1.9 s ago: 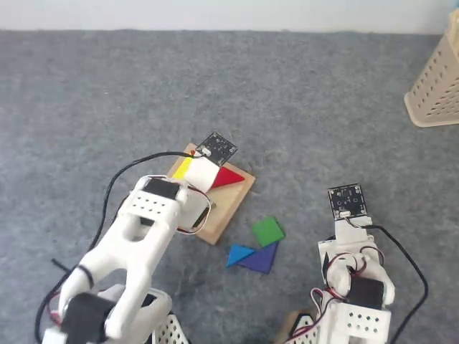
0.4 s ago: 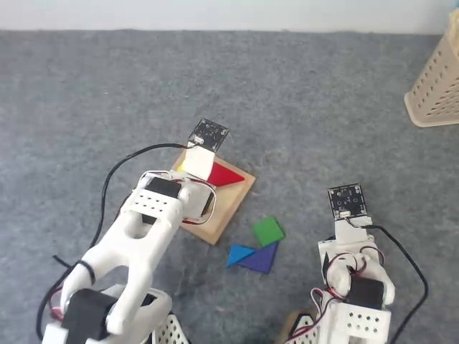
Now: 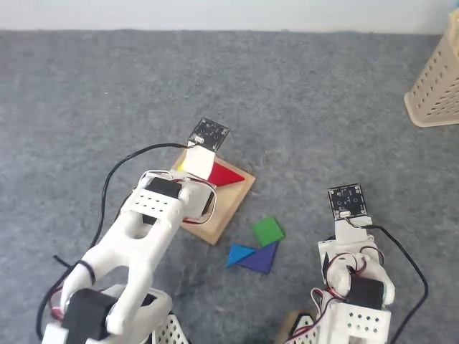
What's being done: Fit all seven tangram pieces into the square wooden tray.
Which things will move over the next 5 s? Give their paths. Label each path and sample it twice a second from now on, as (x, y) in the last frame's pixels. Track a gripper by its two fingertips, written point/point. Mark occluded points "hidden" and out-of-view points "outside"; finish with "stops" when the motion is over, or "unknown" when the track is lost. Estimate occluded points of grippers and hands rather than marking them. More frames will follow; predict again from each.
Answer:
green square piece: (268, 231) (268, 231) (268, 231) (268, 231) (268, 231) (268, 231) hidden hidden hidden (269, 216) (269, 215)
left gripper: (186, 201)/(199, 206) (186, 201)/(199, 206) (191, 203)/(203, 209) (224, 201)/(235, 209) (242, 219)/(252, 228) (250, 224)/(259, 234) (252, 222)/(261, 232) (255, 220)/(263, 230) (253, 220)/(261, 230) (252, 220)/(260, 230) (247, 212)/(258, 222)

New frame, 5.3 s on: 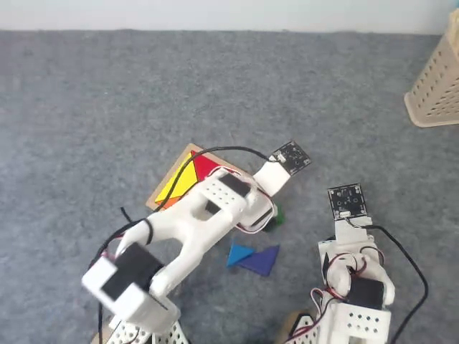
green square piece: (269, 215) (268, 212) (266, 208) (265, 204) (265, 204) (265, 204) hidden hidden hidden hidden hidden
left gripper: (252, 214)/(265, 226) (255, 211)/(267, 222) (252, 207)/(264, 218) (248, 203)/(260, 214) (253, 203)/(266, 214) (258, 203)/(271, 214) (261, 202)/(274, 213) (257, 202)/(268, 212) (256, 204)/(266, 214) (254, 206)/(264, 216) (252, 207)/(264, 217)

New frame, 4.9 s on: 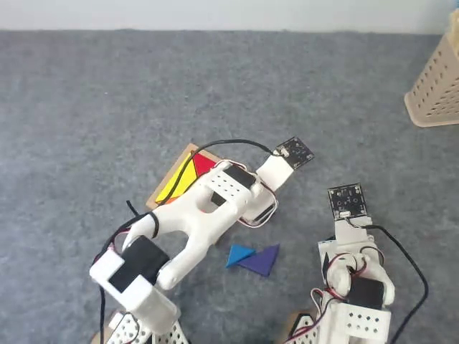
left gripper: (253, 207)/(263, 217) (248, 204)/(266, 220) (250, 214)/(271, 235) (254, 219)/(271, 240) (253, 216)/(267, 231) (248, 211)/(264, 227) (248, 215)/(265, 233) (249, 221)/(266, 242) (251, 207)/(270, 227) (254, 204)/(273, 223) (254, 214)/(272, 235)

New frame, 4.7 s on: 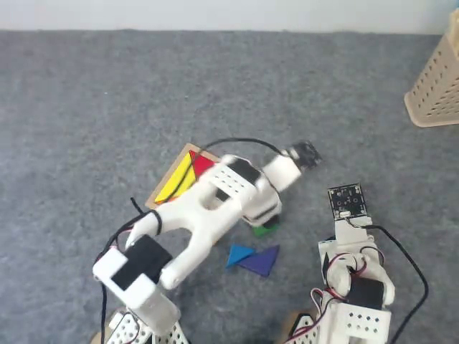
green square piece: (263, 221) hidden hidden hidden hidden (255, 208) hidden hidden hidden hidden (263, 215)
left gripper: (255, 206)/(273, 225) (254, 220)/(270, 242) (254, 219)/(268, 238) (254, 219)/(266, 234) (248, 207)/(261, 222) (245, 197)/(259, 211) (251, 203)/(267, 218) (246, 204)/(264, 222) (238, 205)/(265, 232) (240, 207)/(265, 233) (243, 208)/(264, 234)

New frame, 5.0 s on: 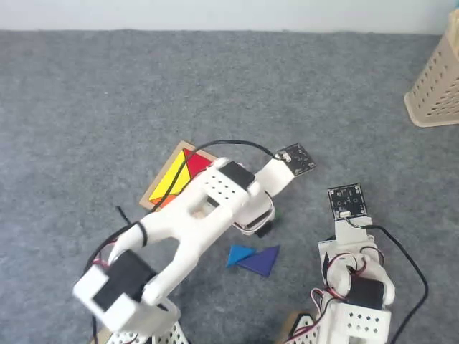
left gripper: (243, 209)/(264, 234) (248, 198)/(270, 219) (250, 199)/(272, 218) (248, 217)/(267, 238) (252, 220)/(271, 241) (252, 212)/(271, 231) (240, 196)/(258, 215) (206, 182)/(225, 199) (203, 188)/(219, 209) (203, 191)/(218, 214) (202, 191)/(216, 214)

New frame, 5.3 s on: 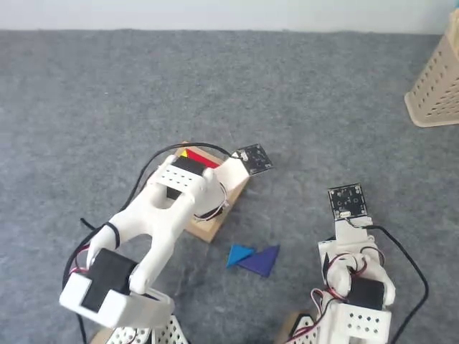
left gripper: (202, 190)/(216, 214) (202, 189)/(217, 213) (202, 188)/(218, 213) (196, 184)/(211, 209) (190, 179)/(205, 204) (188, 176)/(206, 196) (195, 180)/(216, 194) (212, 191)/(232, 203) (214, 194)/(233, 205) (222, 201)/(240, 213) (223, 201)/(241, 214)

